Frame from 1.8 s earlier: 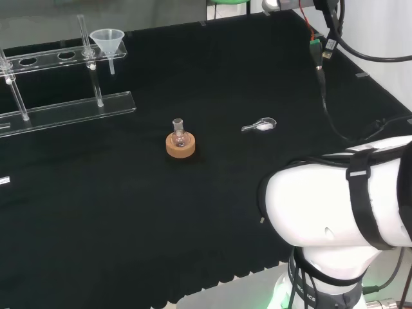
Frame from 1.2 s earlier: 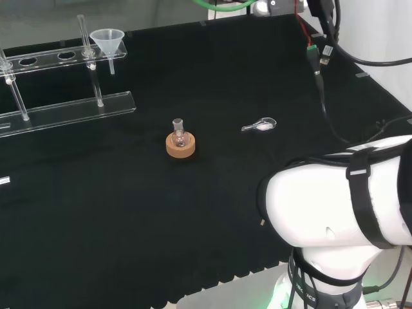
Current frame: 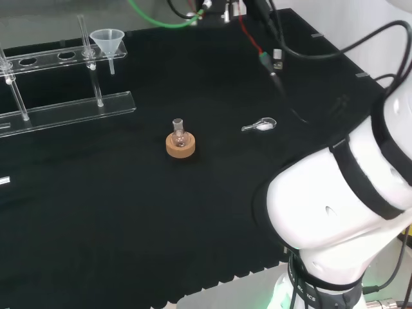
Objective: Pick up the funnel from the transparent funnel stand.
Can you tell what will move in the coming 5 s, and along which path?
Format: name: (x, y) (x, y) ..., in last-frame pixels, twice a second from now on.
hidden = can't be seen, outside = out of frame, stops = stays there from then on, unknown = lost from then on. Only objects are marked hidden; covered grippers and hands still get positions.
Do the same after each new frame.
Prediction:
robot's hand: outside outside outside outside (92, 15) (92, 26) (93, 37) (88, 33) (82, 34) (83, 33) (98, 49)

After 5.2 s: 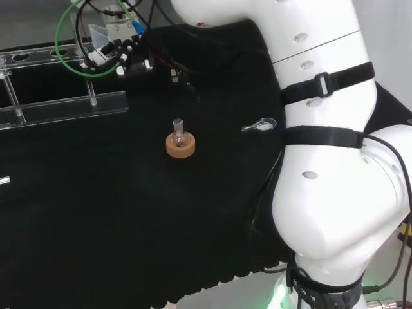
translucent plastic funnel: (102, 43) (97, 44) (100, 44) (100, 43) (99, 44) (98, 43) (98, 43) (96, 43) (94, 44) (93, 46) (94, 37)
robot's hand: (96, 46) (91, 34) (97, 37) (95, 24) (97, 20) (90, 27) (78, 32) (75, 39) (80, 38) (84, 46) (86, 41)

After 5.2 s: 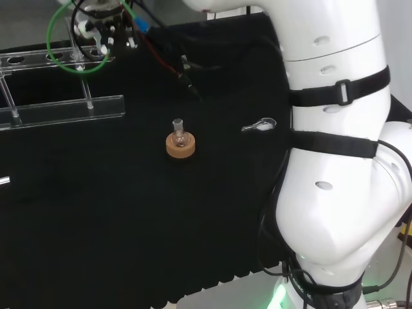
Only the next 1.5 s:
translucent plastic funnel: (94, 30) (111, 13) hidden hidden
robot's hand: (84, 25) (98, 0) outside outside

